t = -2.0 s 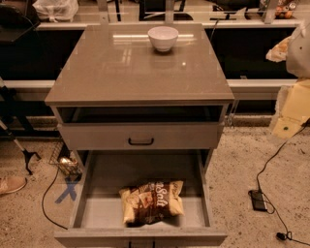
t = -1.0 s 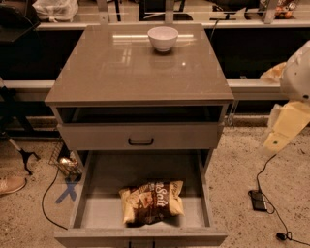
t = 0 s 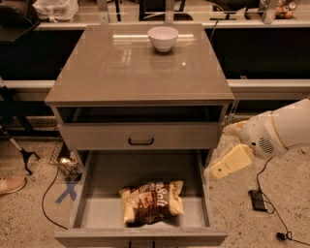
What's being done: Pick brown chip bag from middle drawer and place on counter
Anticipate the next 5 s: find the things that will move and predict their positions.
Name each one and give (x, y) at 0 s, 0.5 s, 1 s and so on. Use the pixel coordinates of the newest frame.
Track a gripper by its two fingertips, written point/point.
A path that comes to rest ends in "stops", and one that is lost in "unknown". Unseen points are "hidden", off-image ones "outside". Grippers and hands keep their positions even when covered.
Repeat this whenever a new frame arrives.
brown chip bag: (152, 202) (152, 202) (152, 202) (152, 202) (152, 202) (152, 202) (152, 202) (151, 202) (149, 202) (147, 203) (145, 204)
robot gripper with yellow fingers: (207, 174)/(225, 129) (188, 183)/(204, 147) (168, 192)/(183, 165) (154, 199)/(168, 178) (150, 201)/(164, 181) (146, 203)/(159, 184) (146, 202)/(158, 186) (145, 203)/(156, 187) (145, 204)/(155, 188) (147, 202)/(156, 188) (150, 199)/(157, 187)

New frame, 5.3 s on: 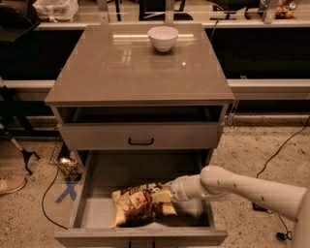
brown chip bag: (144, 204) (157, 197) (166, 193) (173, 189) (178, 181) (182, 174) (186, 163) (186, 162) (193, 144) (197, 101) (191, 69)
robot gripper with yellow fingers: (152, 198)/(158, 187) (162, 194)/(168, 184) (172, 191)/(178, 182) (181, 187)/(187, 179) (190, 180)/(195, 171) (198, 174)/(204, 163) (206, 162)/(212, 152) (206, 161)/(212, 150) (218, 144)/(225, 133) (225, 105)/(234, 94) (217, 72)/(228, 62)

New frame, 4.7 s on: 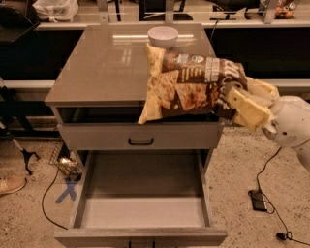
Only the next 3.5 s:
brown chip bag: (199, 86) (187, 61) (179, 49) (171, 48) (162, 53) (155, 58) (147, 61) (145, 62)
robot gripper with yellow fingers: (227, 92)/(237, 81) (212, 62)/(223, 53) (201, 47)/(211, 39) (190, 43)/(199, 35) (177, 45)/(185, 35) (165, 48)/(172, 37) (156, 49)/(162, 38) (152, 50)/(159, 38)

